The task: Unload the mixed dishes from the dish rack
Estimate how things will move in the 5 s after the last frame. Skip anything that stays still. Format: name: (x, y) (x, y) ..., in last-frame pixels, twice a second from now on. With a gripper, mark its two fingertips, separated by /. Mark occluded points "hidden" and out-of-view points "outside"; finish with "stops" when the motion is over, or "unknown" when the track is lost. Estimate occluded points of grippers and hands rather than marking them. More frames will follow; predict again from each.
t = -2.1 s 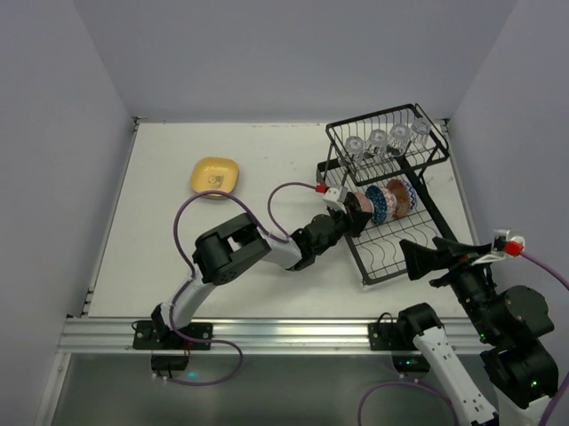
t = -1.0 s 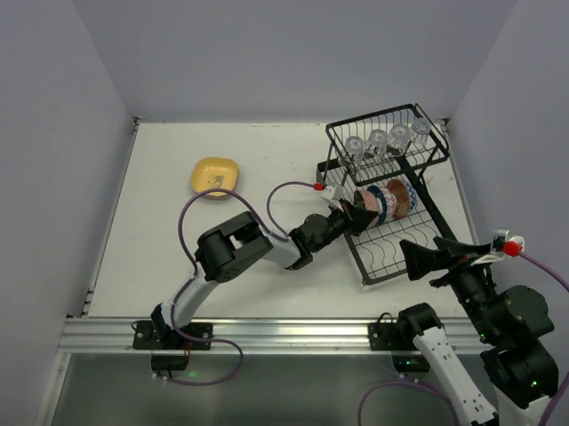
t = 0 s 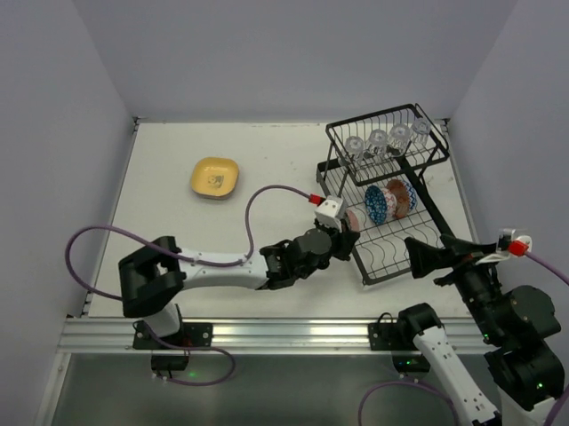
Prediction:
pink bowl with black floral interior: (352, 221) (268, 209) (271, 196) stops
blue patterned bowl: (380, 204) (380, 204) (380, 204) (380, 204) (380, 204) (380, 204) (380, 204) (380, 202) (379, 199) (377, 194) (376, 193)
robot's left gripper: (356, 231)/(357, 232) (287, 210)/(288, 210) (290, 201)/(291, 202) (277, 195)/(291, 200) (261, 182)/(293, 184) (230, 205)/(262, 210) (215, 224)/(246, 232) stops
robot's right gripper: (408, 235)/(440, 233) (400, 226)/(432, 225) (394, 230)/(426, 228) (384, 233)/(415, 232) (386, 225)/(418, 231) (382, 207)/(408, 211) (381, 202)/(402, 201) (386, 208)/(397, 207) (388, 206)/(395, 206) (384, 204)/(392, 203) (388, 202)/(389, 202)

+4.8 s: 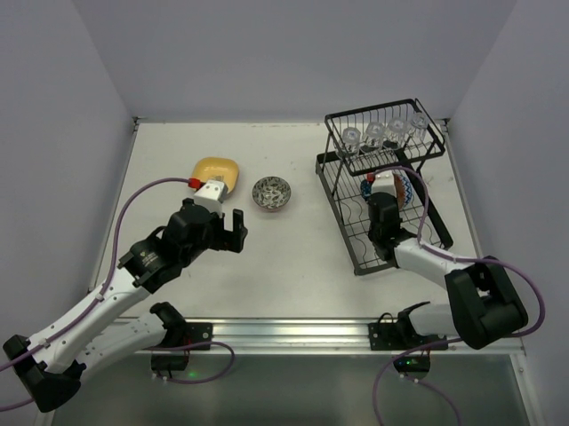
blue patterned bowl: (376, 193) (377, 193) (376, 199) (373, 202) (368, 208) (362, 213) (336, 228) (320, 230) (313, 225) (286, 197) (275, 185)
robot's left gripper: (215, 223)/(246, 231) (215, 223)/(246, 231) (214, 223)/(246, 231) (214, 223)/(246, 231) (214, 223)/(245, 231) (222, 222)/(253, 229) (264, 216)/(295, 222) (280, 221)/(304, 226) (296, 221)/(296, 221) (260, 195)/(260, 195) (262, 187)/(262, 187)
robot's right gripper: (387, 202)/(388, 202) (388, 202)/(390, 202) (394, 198)/(395, 198) (393, 200)/(393, 200) (387, 209)/(388, 209) (383, 214)/(383, 214) (354, 230)/(354, 230) (340, 228)/(341, 228) (333, 226)/(334, 226) (331, 215)/(360, 220) (350, 221)/(379, 226)

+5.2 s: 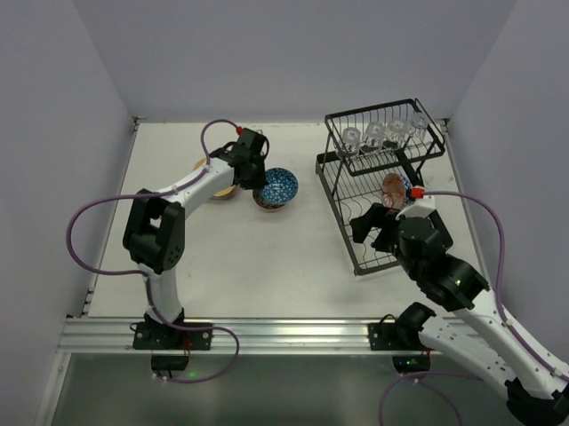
robot's left gripper: (262, 187)/(262, 187) (254, 189)/(258, 188) (248, 183)/(267, 181) (230, 185)/(259, 181) (195, 203)/(227, 203) (197, 216)/(229, 218) stops
robot's right gripper: (353, 220)/(382, 226) (353, 220)/(383, 226) (361, 215)/(391, 224) (384, 205)/(417, 211) (392, 195)/(422, 194) (395, 194)/(420, 192) (400, 199)/(418, 196) (405, 201)/(408, 200) (409, 197)/(410, 197) (411, 196)/(411, 196) (415, 196)/(415, 196)

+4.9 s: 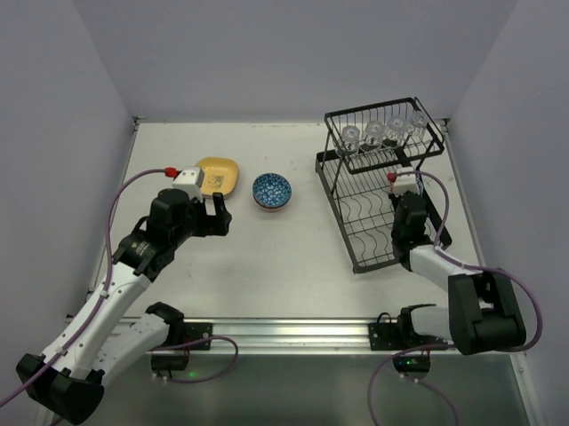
orange patterned bowl with blue and white exterior: (405, 189) (406, 189) (407, 194) (407, 193) (407, 193) (407, 197) (402, 199) (380, 218) (330, 245) (307, 238) (279, 203)
robot's left gripper: (199, 215)/(230, 217) (199, 215)/(230, 217) (199, 215)/(230, 217) (199, 215)/(230, 217) (199, 215)/(230, 217) (199, 215)/(230, 217) (199, 215)/(230, 217) (239, 213)/(269, 221) (274, 219)/(304, 230) (285, 225)/(294, 228) (269, 211)/(269, 211)
robot's right gripper: (415, 195)/(415, 195) (414, 198)/(414, 198) (412, 205)/(412, 205) (420, 196)/(432, 200) (423, 198)/(433, 204) (424, 204)/(424, 204) (429, 200)/(429, 200) (398, 227)/(398, 227) (348, 248)/(348, 248) (327, 241)/(327, 241) (319, 231)/(347, 235)

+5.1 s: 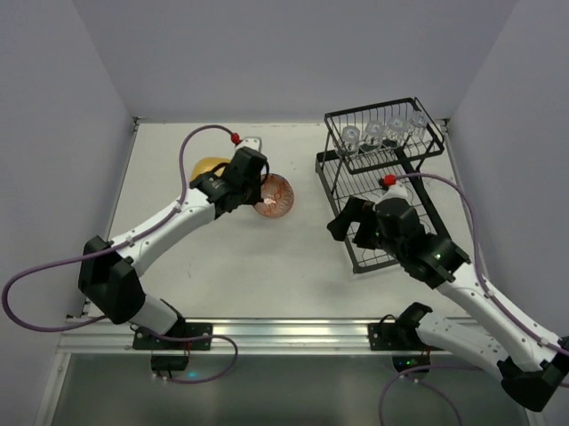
robot's left gripper: (255, 195)/(255, 195) (259, 187)/(259, 187) (257, 190)/(257, 190) (257, 189)/(257, 189) (253, 186)/(261, 185) (250, 182)/(258, 180) (253, 185)/(253, 185) (240, 178)/(261, 175) (209, 165)/(241, 162) (185, 217)/(218, 217) (192, 218)/(224, 218)
robot's right gripper: (330, 225)/(358, 231) (344, 234)/(373, 239) (345, 235)/(374, 240) (344, 236)/(373, 241) (344, 236)/(373, 241) (350, 232)/(379, 237) (351, 224)/(381, 229) (359, 200)/(390, 206) (383, 135)/(417, 147) (408, 107)/(435, 127) (410, 104)/(429, 125)

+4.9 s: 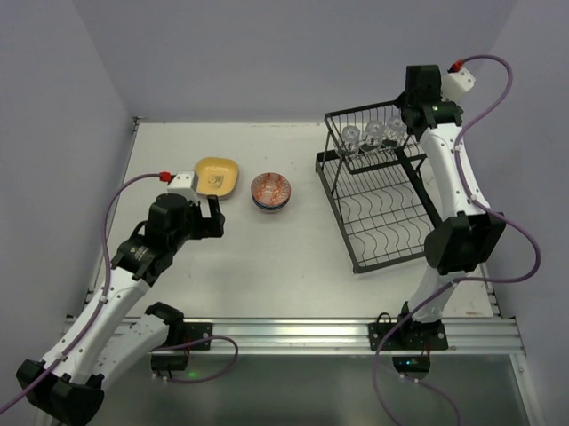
clear drinking glass: hidden hidden hidden hidden hidden (406, 107) (350, 138) (319, 153) (309, 152) (291, 181) (269, 236)
robot's left gripper: (191, 218)/(223, 218) (195, 217)/(226, 219) (197, 217)/(228, 220) (196, 217)/(228, 220) (195, 217)/(227, 219) (202, 214)/(233, 217) (279, 162)/(294, 176) (297, 152)/(305, 165) (312, 164)/(312, 164) (274, 178)/(274, 178) (275, 246)/(275, 247)
robot's right gripper: (411, 104)/(430, 126) (409, 112)/(425, 131) (414, 113)/(424, 125) (414, 112)/(425, 124) (419, 98)/(430, 110) (427, 92)/(439, 105) (356, 137)/(361, 143) (336, 153)/(337, 154) (325, 154)/(325, 155) (363, 167)/(387, 174) (376, 199)/(408, 204)

